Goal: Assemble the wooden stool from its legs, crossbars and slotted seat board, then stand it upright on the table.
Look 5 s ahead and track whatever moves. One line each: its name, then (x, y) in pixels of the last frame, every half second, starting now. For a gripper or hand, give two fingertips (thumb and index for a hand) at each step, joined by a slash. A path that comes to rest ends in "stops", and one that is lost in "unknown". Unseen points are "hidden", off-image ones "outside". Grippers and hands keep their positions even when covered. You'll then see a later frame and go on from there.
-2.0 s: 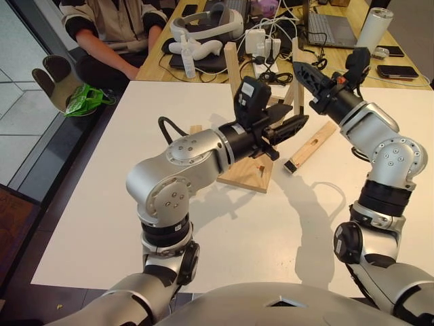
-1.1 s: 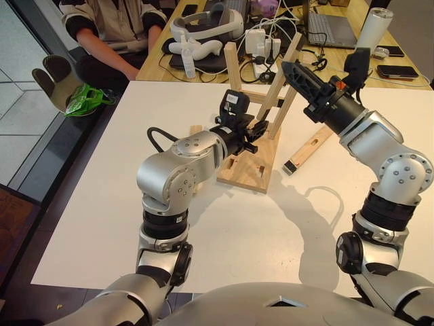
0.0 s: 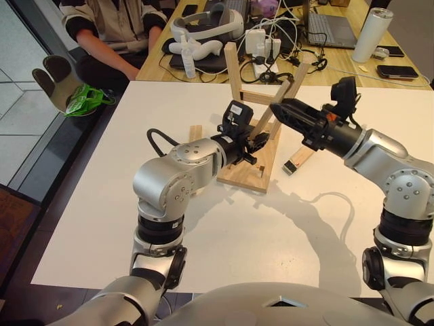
short wooden crossbar with black ends: (271, 110) (265, 132) (260, 131) (261, 128) (266, 124) (264, 125) hidden hidden hidden hidden (167, 160)
slotted wooden leg: (195, 160) (195, 160) (195, 160) (195, 160) (195, 160) (195, 160) (195, 160) (195, 160) (195, 160) (193, 161) (176, 172)
left gripper: (257, 129)/(269, 135) (260, 133)/(269, 141) (258, 128)/(267, 135) (260, 125)/(269, 132) (265, 123)/(275, 130) (266, 125)/(275, 132) (240, 130)/(248, 135) (209, 135)/(216, 138) (190, 139)/(197, 140) (189, 141)/(196, 142) (166, 151)/(174, 152)
right gripper: (270, 106)/(282, 100) (260, 134)/(274, 124) (257, 130)/(270, 121) (256, 116)/(267, 108) (256, 94)/(265, 89) (250, 83)/(259, 80) (250, 95)/(258, 93) (254, 109)/(260, 106) (257, 116)/(262, 114) (259, 115)/(264, 113) (264, 113)/(269, 111)

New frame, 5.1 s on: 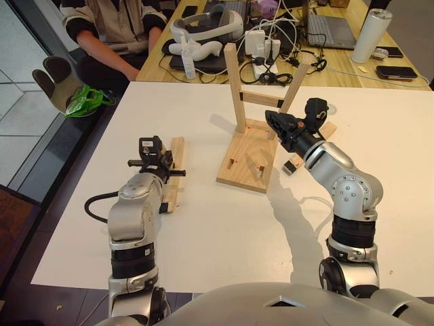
short wooden crossbar with black ends: (167, 160) (146, 121) (161, 156) (169, 147) (179, 139) (182, 137) (183, 139) (186, 139) (188, 139) (181, 137) (183, 139)
slotted wooden leg: (172, 175) (153, 136) (166, 175) (173, 169) (184, 161) stops
left gripper: (161, 153)/(170, 153) (142, 111)/(151, 113) (157, 151)/(168, 155) (162, 138)/(174, 142) (164, 116)/(177, 119) (165, 46)/(177, 46) (170, 79)/(181, 80) (173, 97)/(184, 98) (175, 105)/(186, 105) (170, 44)/(182, 44) (184, 103)/(194, 103)
right gripper: (265, 113)/(271, 111) (264, 109)/(270, 108) (265, 107)/(271, 105) (264, 103)/(270, 101) (262, 100)/(268, 98) (258, 101)/(264, 99) stops

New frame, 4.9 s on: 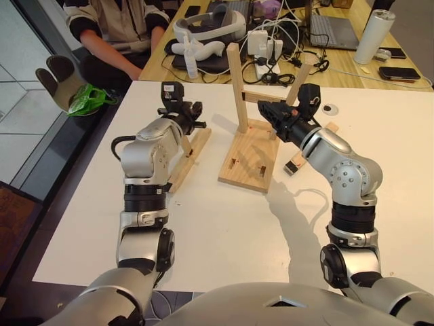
short wooden crossbar with black ends: (184, 139) (181, 138) (179, 136) (213, 152) (219, 161) (220, 161) (216, 159) (212, 157) (223, 148) (238, 137) (248, 135)
slotted wooden leg: (187, 160) (187, 159) (186, 159) (191, 160) (193, 160) (194, 159) (190, 154) (186, 147) (205, 129) (229, 107) (245, 98)
left gripper: (190, 103)/(200, 103) (162, 103)/(172, 104) (134, 103)/(144, 105) (215, 131)/(224, 134) (205, 122)/(213, 123) (204, 131)/(215, 135) (201, 130)/(211, 135) (198, 127)/(207, 132) (218, 105)/(228, 110) (244, 78)/(254, 82) (264, 65)/(275, 69)
right gripper: (258, 103)/(264, 101) (258, 102)/(264, 101) (258, 101)/(264, 100) (260, 102)/(266, 100) (258, 105)/(264, 103) (260, 106)/(266, 104) (261, 107)/(268, 105) (262, 108)/(270, 106) (264, 88)/(274, 87) (267, 63)/(280, 62) (272, 48)/(287, 47)

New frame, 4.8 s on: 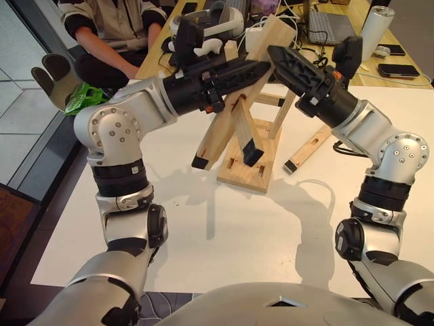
short wooden crossbar with black ends: (248, 131) (248, 141) (249, 156) (261, 155) (256, 153) (254, 147) (257, 139) (263, 127) (264, 118) (274, 137) (248, 159)
slotted wooden leg: (243, 94) (248, 105) (252, 121) (273, 126) (294, 139) (292, 133) (295, 129) (301, 122) (304, 120) (312, 137) (310, 138)
left gripper: (259, 62)/(271, 65) (270, 70)/(282, 75) (277, 70)/(288, 78) (214, 73)/(226, 78) (186, 124)/(204, 128) (190, 151)/(206, 157) (185, 165)/(200, 170) (186, 167)/(199, 174) (221, 170)/(233, 181) (255, 164)/(270, 173) (248, 159)/(263, 169)
right gripper: (268, 48)/(283, 48) (278, 47)/(293, 47) (283, 56)/(298, 55) (300, 73)/(313, 72) (302, 103)/(317, 103) (299, 99)/(318, 101) (305, 96)/(325, 99) (318, 86)/(338, 89) (328, 80)/(346, 87) (334, 103)/(352, 109) (336, 106)/(353, 112)

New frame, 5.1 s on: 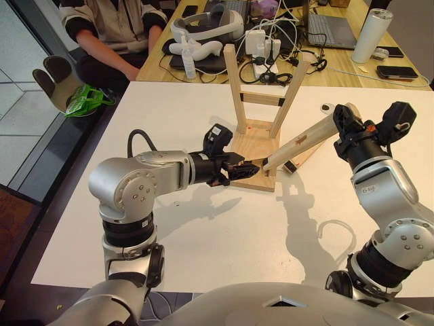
short wooden crossbar with black ends: (241, 164) (241, 164) (241, 164) (241, 162) (271, 134) (273, 134) (272, 135) (271, 136) (271, 136) (269, 142) (267, 138)
left gripper: (244, 158)/(260, 168) (242, 156)/(257, 166) (242, 156)/(258, 166) (240, 156)/(256, 166) (243, 157)/(258, 168) (240, 156)/(255, 166) (235, 154)/(250, 165) (231, 153)/(246, 164) (223, 151)/(238, 162) (195, 155)/(210, 165) (97, 72)/(120, 73)
right gripper: (336, 105)/(353, 111) (333, 103)/(350, 109) (332, 103)/(350, 109) (332, 103)/(349, 109) (332, 104)/(349, 110) (332, 108)/(350, 114) (329, 107)/(347, 112) (325, 106)/(344, 110) (324, 106)/(344, 111) (318, 109)/(339, 113) (311, 101)/(332, 105)
hand on the left: (140, 72)/(140, 79) (112, 111)/(110, 119) (150, 113)/(149, 120) (248, 160)/(258, 156) (257, 133)/(269, 139) (285, 131)/(282, 143) (197, 125)/(194, 135) (109, 119)/(106, 126) (90, 102)/(86, 109) (77, 78)/(68, 89) (80, 64)/(73, 73)
hand on the right: outside (96, 117)/(100, 126) (39, 32)/(34, 27) (180, 48)/(197, 65) (315, 102)/(323, 123) (318, 107)/(323, 126) (215, 102)/(221, 116) (113, 98)/(118, 106) (103, 89)/(106, 96) (132, 69)/(134, 75) (134, 55)/(137, 62)

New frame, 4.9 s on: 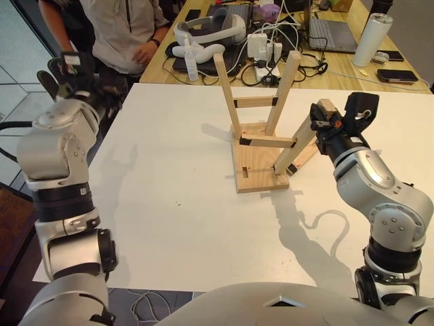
short wooden crossbar with black ends: (268, 141) (261, 127) (265, 142) (260, 140) (258, 140) (257, 135) (258, 134) (258, 131) (258, 127) stops
slotted wooden leg: (304, 137) (295, 124) (302, 134) (295, 132) (293, 131) (292, 128) stops
wooden seat board with two legs attached: (258, 132) (256, 119) (253, 122) (249, 121) (248, 120) (247, 118) (247, 117) (253, 115) (259, 113) (264, 111) (264, 111)
left gripper: (102, 81)/(123, 83) (80, 33)/(107, 32) (77, 27)/(104, 25) (113, 60)/(140, 59) (144, 95)/(172, 94) (144, 94)/(171, 92) (147, 94)/(174, 92) (146, 95)/(173, 94) (145, 96)/(172, 95) (144, 97)/(172, 96) (154, 96)/(181, 96)
right gripper: (313, 105)/(334, 109) (301, 87)/(322, 92) (309, 109)/(331, 111) (301, 107)/(324, 109) (298, 107)/(321, 108) (297, 103)/(320, 105) (289, 58)/(322, 54) (301, 72)/(332, 71) (312, 86)/(342, 89) (324, 100)/(353, 107) (305, 129)/(327, 140)
hand on the left: (79, 67)/(71, 76) (85, 53)/(79, 62) outside outside outside outside (131, 65)/(127, 71) (133, 68)/(130, 74) (136, 71)/(133, 77) (138, 74)/(136, 81) (138, 74)/(135, 81)
hand on the right: (133, 58)/(137, 63) (137, 46)/(136, 58) (144, 50)/(147, 57) (147, 50)/(150, 57) (148, 49)/(151, 56) (149, 48)/(151, 55) (149, 49)/(150, 56) (149, 50)/(149, 58) stops

